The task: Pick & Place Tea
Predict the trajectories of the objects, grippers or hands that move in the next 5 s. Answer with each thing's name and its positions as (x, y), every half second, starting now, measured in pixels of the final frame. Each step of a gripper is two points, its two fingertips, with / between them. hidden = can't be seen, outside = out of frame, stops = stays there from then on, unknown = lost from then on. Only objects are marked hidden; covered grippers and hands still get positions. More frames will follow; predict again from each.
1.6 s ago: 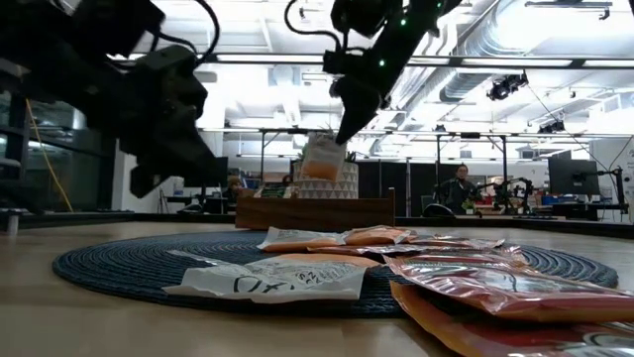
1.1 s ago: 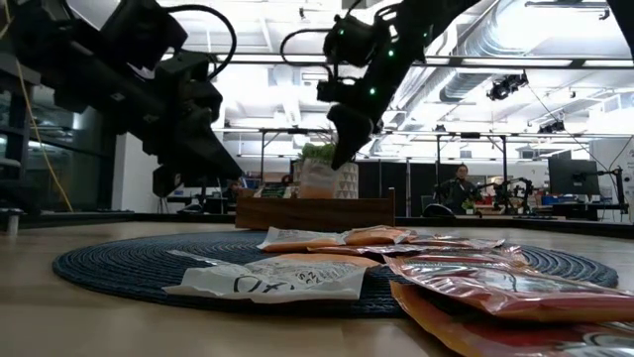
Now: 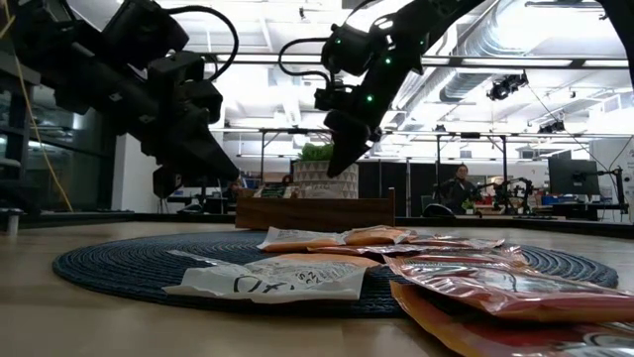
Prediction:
white and orange tea packet: (302, 240) (302, 240) (302, 240) (304, 239) (305, 237) (306, 236) (303, 235) (301, 233) (299, 231) (296, 230) (290, 208)
white and orange tea packet: (277, 278) (277, 278) (277, 278) (280, 277) (283, 276) (284, 274) (276, 273) (269, 272) (267, 272) (256, 270) (254, 270)
red foil tea packet: (458, 259) (458, 259) (458, 259) (457, 258) (457, 257) (456, 257) (451, 256) (447, 256) (446, 256) (439, 255) (438, 255)
red foil tea packet: (371, 249) (371, 249) (371, 249) (372, 249) (372, 248) (372, 248) (369, 248) (365, 248) (365, 248) (360, 248) (359, 248)
robot's left gripper: (237, 175)/(237, 175) (232, 170)/(232, 170) (215, 149)/(215, 149) (290, 199)/(290, 199) (273, 246)/(273, 246) (266, 262)/(266, 262) (259, 266)/(259, 266) (259, 266)/(259, 266) (259, 266)/(259, 266) (261, 253)/(261, 253) (263, 194)/(263, 194)
robot's right gripper: (330, 175)/(334, 173) (320, 141)/(326, 143) (308, 121)/(312, 128) (330, 136)/(329, 149) (345, 175)/(345, 188) (327, 191)/(328, 203) (320, 209)/(324, 219) (321, 214)/(325, 225) (322, 219)/(323, 222) (319, 218)/(320, 219) (314, 199)/(314, 199)

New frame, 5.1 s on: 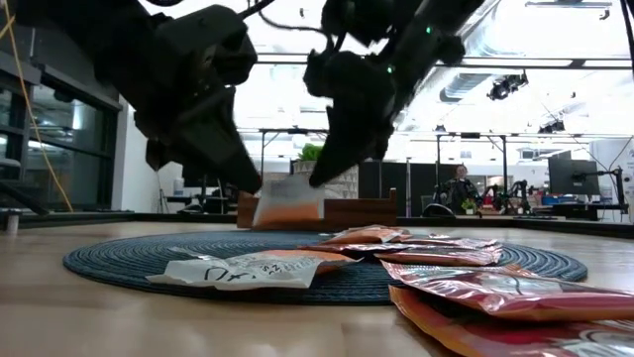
white and orange tea packet: (289, 202) (307, 175) (317, 169) (316, 178) (315, 188) (317, 194) (320, 201) stops
robot's left gripper: (258, 188)/(258, 188) (222, 187)/(222, 187) (256, 176)/(256, 176) (259, 174)/(259, 174) (258, 173)/(258, 173) (258, 173)/(258, 173) (258, 173)/(258, 173) (258, 173)/(258, 173) (239, 168)/(239, 168) (191, 103)/(191, 103) (228, 68)/(228, 68)
robot's right gripper: (312, 183)/(312, 183) (327, 150)/(327, 150) (333, 151)/(333, 151) (327, 169)/(327, 169) (334, 175)/(334, 175) (336, 178)/(336, 177) (332, 178)/(332, 178) (329, 177)/(333, 171) (323, 131)/(325, 132) (352, 120)/(352, 121) (361, 161)/(361, 161)

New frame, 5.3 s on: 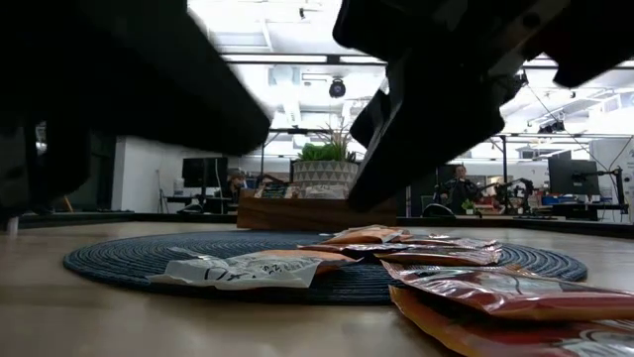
white and orange tea packet: (254, 270) (254, 270) (257, 269) (267, 266) (283, 263) (282, 264) (295, 264) (303, 263) (312, 255) stops
robot's left gripper: (255, 135)/(255, 135) (231, 220)/(231, 220) (211, 257)/(211, 257) (191, 280)/(191, 280) (222, 280)/(222, 280) (225, 271)/(225, 271) (219, 273)/(219, 273) (222, 271)/(222, 271) (224, 270)/(224, 270) (258, 237)/(258, 237) (231, 257)/(287, 192)
robot's right gripper: (351, 204)/(351, 204) (328, 191)/(328, 191) (317, 203)/(317, 203) (324, 256)/(324, 256) (338, 260)/(338, 260) (324, 254)/(324, 254) (355, 259)/(355, 259) (344, 199)/(344, 199) (371, 263)/(371, 263) (367, 272)/(367, 272) (369, 275)/(369, 275)

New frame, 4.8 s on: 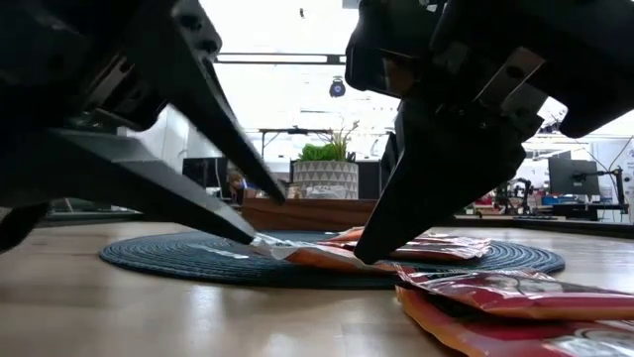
white and orange tea packet: (314, 254) (314, 254) (314, 254) (312, 236) (310, 218) (309, 166) (292, 150) (300, 160) (314, 169) (321, 173) (317, 183)
robot's left gripper: (254, 232)/(282, 199) (216, 271)/(285, 194) (259, 268)/(318, 203) (283, 242)/(289, 235) (283, 228)/(283, 227) (293, 137)/(293, 137) (292, 135)/(292, 135) (305, 139)/(305, 139) (316, 162)/(316, 162) (318, 162)/(318, 162) (315, 179)/(315, 179)
robot's right gripper: (369, 274)/(369, 274) (370, 275)/(369, 275) (370, 276)/(370, 276) (369, 275)/(369, 275) (365, 258)/(365, 258) (391, 46)/(389, 60) (437, 2)/(431, 21) (420, 12)/(420, 27) (416, 15)/(418, 30) stops

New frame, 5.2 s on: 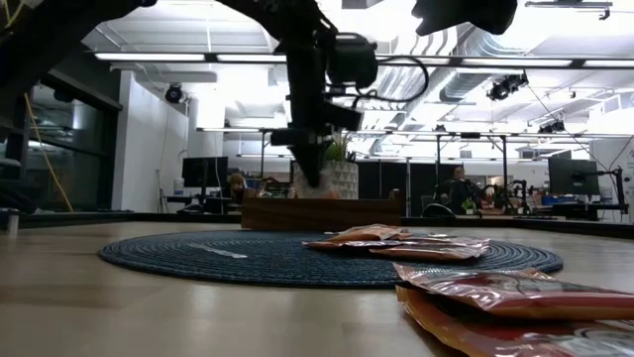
robot's left gripper: (314, 183)/(314, 183) (311, 187)/(311, 187) (318, 185)/(315, 188) (316, 170)/(312, 176) (321, 148)/(321, 148) (323, 151)/(323, 149) (296, 185)/(296, 183) (322, 213)/(327, 210) (343, 205)/(350, 202) (344, 207)/(352, 204) (325, 242)/(333, 240)
robot's right gripper: (415, 17)/(418, 31) (415, 17)/(418, 32) (415, 18)/(418, 32) (419, 21)/(422, 36) (438, 71)/(441, 85) (432, 104)/(433, 108) (430, 130)/(430, 130) (426, 217)/(426, 217) (431, 227)/(431, 227) (431, 226)/(431, 226) (416, 184)/(416, 184)

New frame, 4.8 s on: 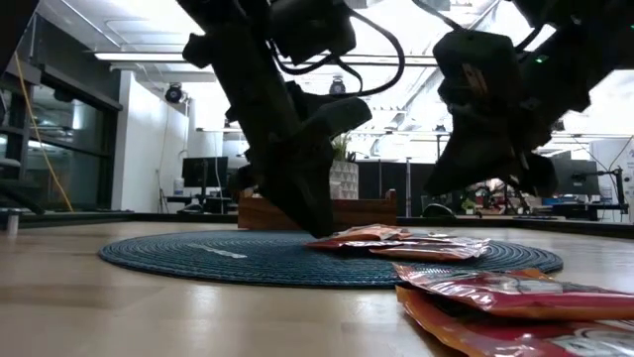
orange tea packet: (368, 234) (367, 233) (365, 231) (364, 229) (363, 225) (363, 219) (369, 170) (379, 70) (384, 12) (384, 4) (387, 40)
round blue woven placemat: (331, 259) (328, 258) (327, 258) (327, 258) (328, 258) (316, 258) (296, 259) stops
red foil tea packet: (429, 250) (425, 250) (423, 250) (423, 250) (424, 250) (409, 251) (384, 252) stops
red foil tea packet: (360, 245) (356, 244) (355, 244) (355, 244) (356, 244) (344, 244) (324, 245) stops
robot's left gripper: (323, 235)/(331, 233) (312, 255)/(320, 253) (307, 265)/(314, 263) (307, 265)/(314, 263) (309, 264)/(317, 262) (311, 257)/(318, 254) (294, 206)/(301, 202) (321, 150)/(327, 141) (340, 71)/(343, 60) (352, 49)/(353, 38) (339, 84)/(342, 75)
robot's right gripper: (426, 193)/(426, 193) (406, 192)/(407, 194) (392, 208)/(414, 229) (370, 206)/(392, 230) (373, 207)/(384, 220) (378, 210)/(378, 211) (384, 159)/(385, 159) (397, 41)/(397, 41) outside outside (409, 29)/(409, 29)

